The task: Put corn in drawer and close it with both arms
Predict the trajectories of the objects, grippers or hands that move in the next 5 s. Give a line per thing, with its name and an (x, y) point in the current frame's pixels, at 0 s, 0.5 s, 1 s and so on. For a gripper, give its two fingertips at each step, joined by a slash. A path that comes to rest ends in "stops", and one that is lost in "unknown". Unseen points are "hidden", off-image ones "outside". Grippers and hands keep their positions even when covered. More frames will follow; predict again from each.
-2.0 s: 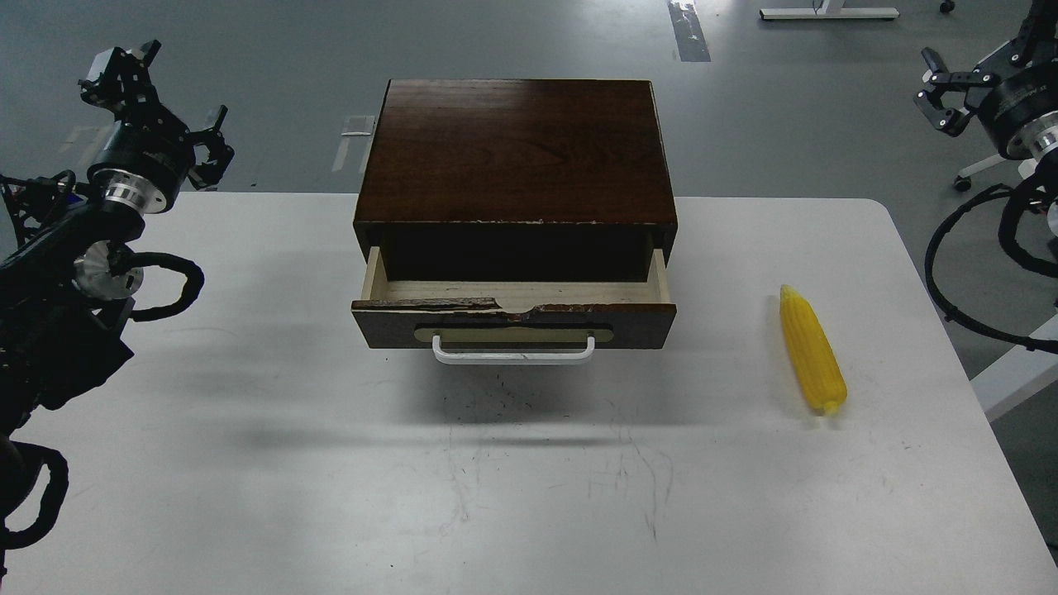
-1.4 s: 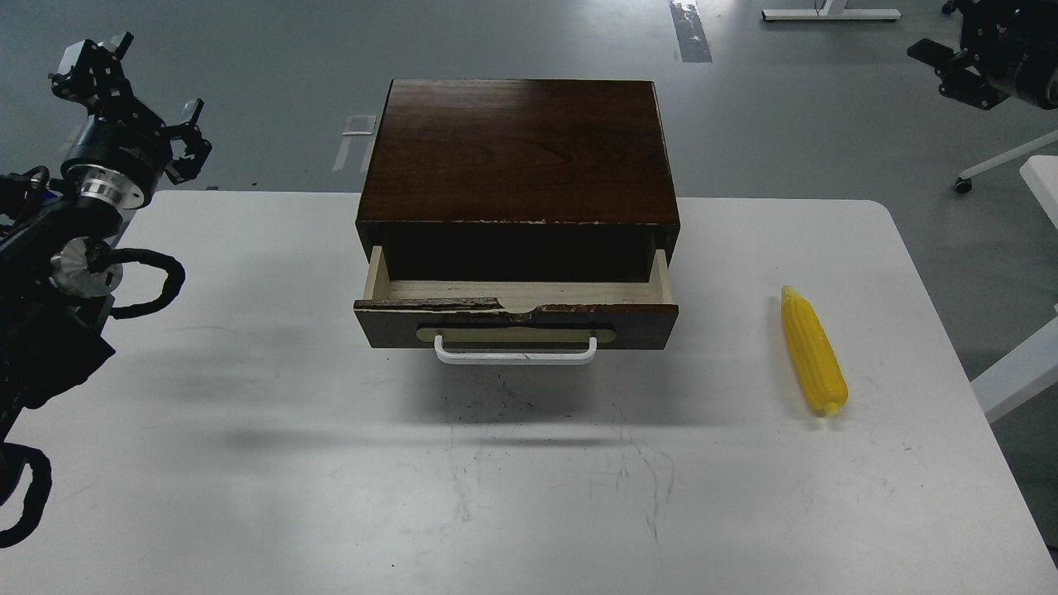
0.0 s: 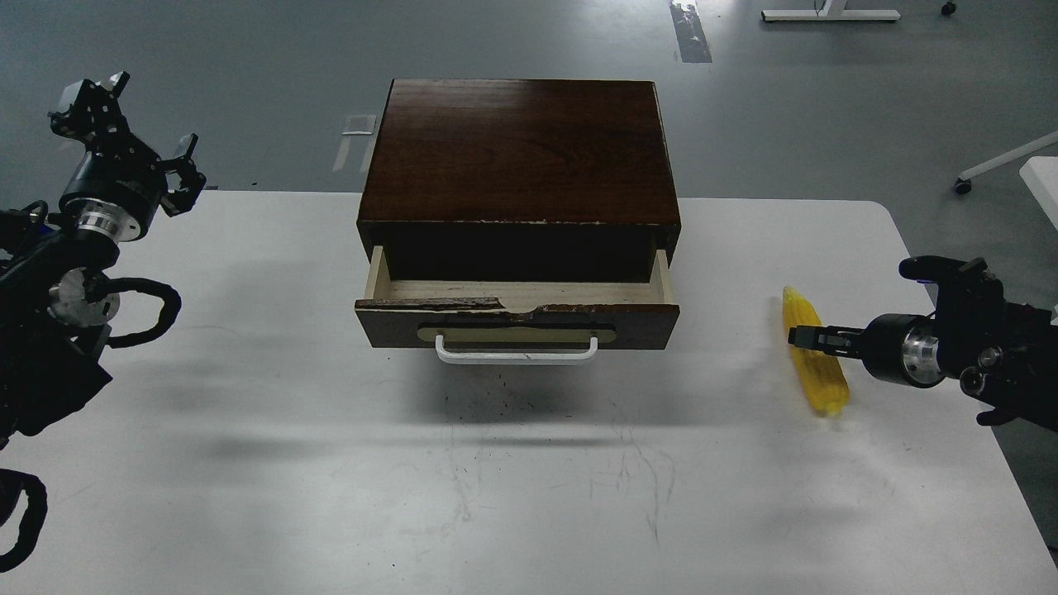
yellow corn cob: (813, 350) (788, 223) (722, 95) (555, 163) (525, 248) (515, 265) (511, 256) (520, 268) (530, 284) (536, 293) (536, 293)
robot's left gripper: (121, 78)/(187, 133) (103, 74)/(170, 130) (103, 71)/(170, 128) (102, 72)/(168, 129) (97, 71)/(164, 129) (93, 71)/(160, 129) (106, 37)/(174, 99) outside/(346, 69) (503, 143)/(491, 170) (537, 361)/(537, 361) (529, 435)/(529, 435)
robot's right gripper: (799, 337)/(819, 341) (831, 246)/(832, 247) (694, 58)/(694, 58) (527, 181)/(527, 181) (526, 262)/(533, 233) (528, 279)/(543, 215) (492, 194)/(534, 139) outside outside/(914, 17) outside/(932, 33) (1036, 71)/(945, 118)

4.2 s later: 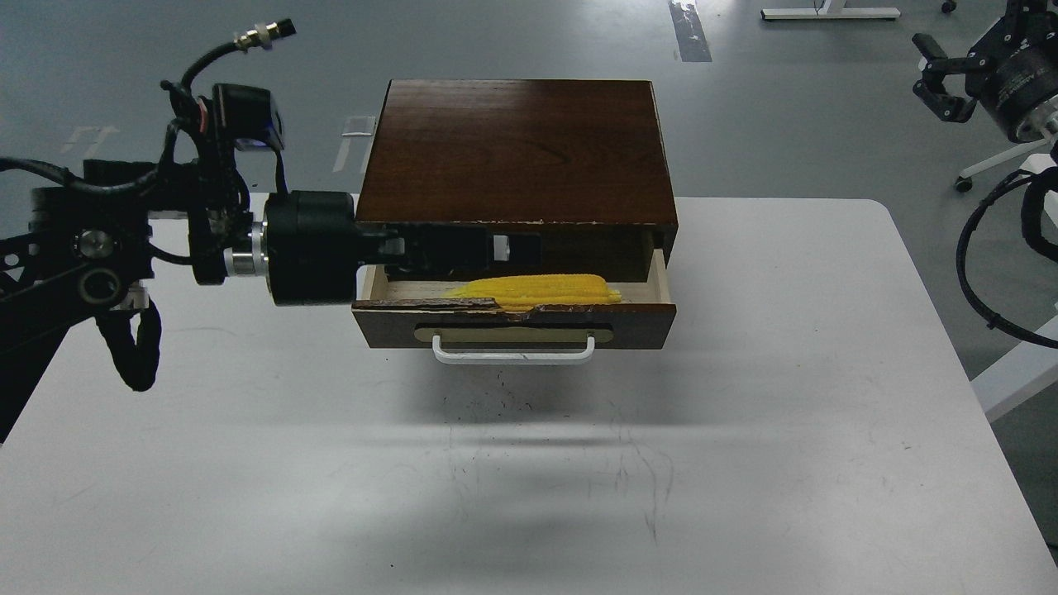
yellow corn cob: (536, 293) (536, 293) (536, 293) (536, 293) (536, 293) (533, 285) (535, 270) hidden hidden hidden hidden
wooden drawer with white handle: (516, 301) (516, 301) (516, 301) (516, 301) (516, 301) (514, 294) (514, 283) (515, 272) (516, 263) (516, 257) (519, 253)
robot's left gripper: (536, 249)/(536, 249) (529, 426)/(529, 426) (511, 437)/(511, 437) (473, 409)/(473, 409) (481, 386)/(481, 386) (470, 368)/(470, 368) (458, 341)/(458, 341) (460, 329)/(460, 329) (459, 298)/(459, 298) (459, 293)/(459, 293) (465, 280)/(465, 280)
robot's right gripper: outside/(926, 36) (1038, 3)/(946, 68) (1013, 116)/(926, 155) (1001, 133)/(918, 173) stops

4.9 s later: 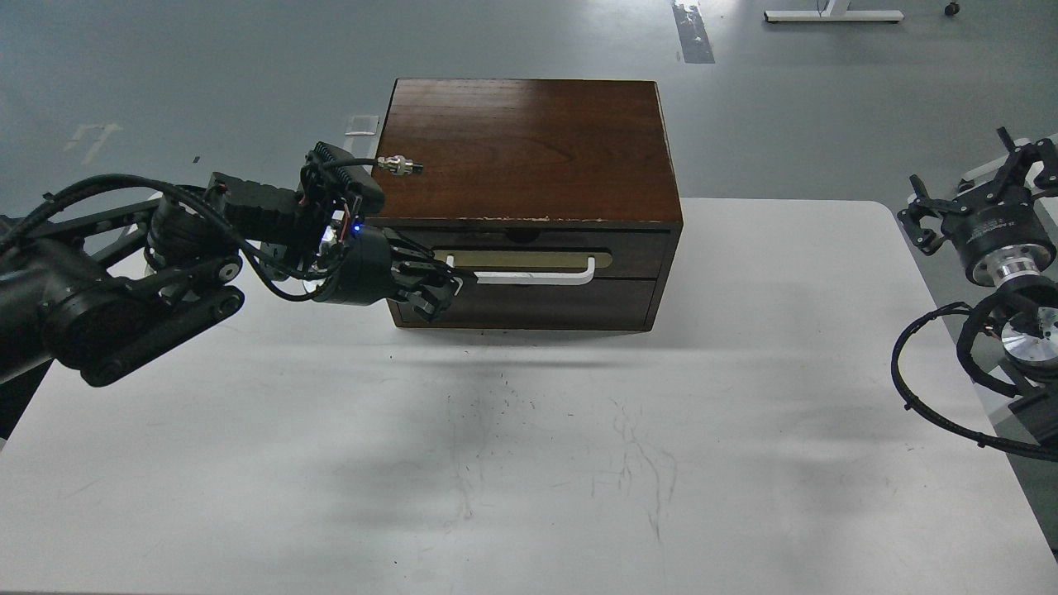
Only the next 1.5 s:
robot's left gripper: (462, 282)/(462, 282) (480, 275)/(480, 275) (491, 172)/(471, 172) outside/(174, 3)
robot's right gripper: (1001, 137)/(920, 179) (1008, 143)/(927, 184) (1013, 132)/(930, 174) (1029, 101)/(942, 145)

